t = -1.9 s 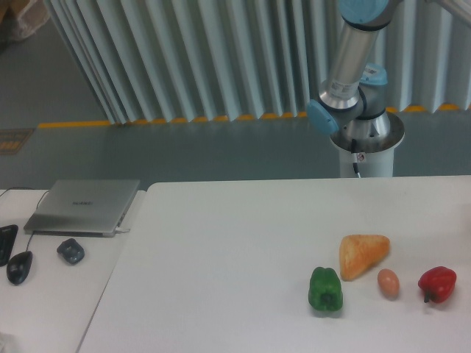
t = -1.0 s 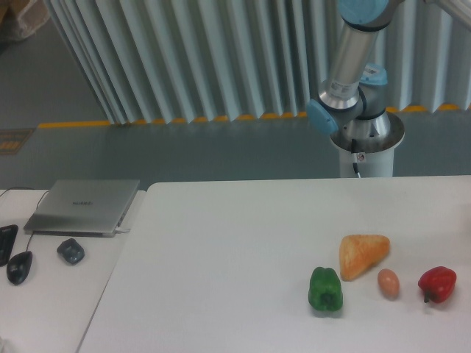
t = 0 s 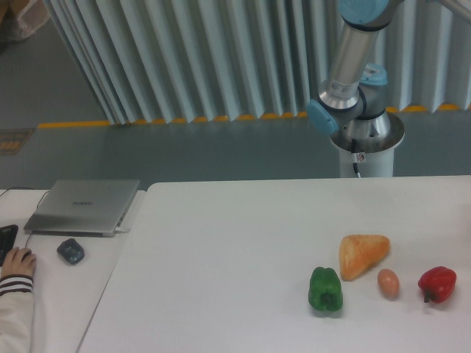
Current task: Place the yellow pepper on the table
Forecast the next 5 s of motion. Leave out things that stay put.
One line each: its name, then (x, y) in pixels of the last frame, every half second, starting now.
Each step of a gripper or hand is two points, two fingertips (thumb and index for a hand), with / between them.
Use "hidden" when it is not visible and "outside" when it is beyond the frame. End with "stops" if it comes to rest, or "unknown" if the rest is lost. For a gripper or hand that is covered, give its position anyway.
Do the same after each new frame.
yellow bell pepper: hidden hidden (462, 224) (419, 254) (428, 274) (417, 284) (406, 293) (405, 301) (405, 306) stops
human hand: (4, 263)/(15, 248) (6, 264)/(18, 249) (7, 265)/(19, 250) (7, 265)/(18, 250) (6, 265)/(16, 251) (5, 265)/(14, 252) (4, 263)/(12, 251) (0, 260)/(8, 251) (0, 263)/(7, 253) outside outside
gripper: outside outside outside/(465, 212) (430, 257)/(417, 238) (453, 274)/(433, 260) (423, 286)/(405, 271) (421, 295)/(403, 280) (419, 302)/(401, 287) (425, 304)/(392, 277) (451, 295)/(419, 267) outside/(466, 239)

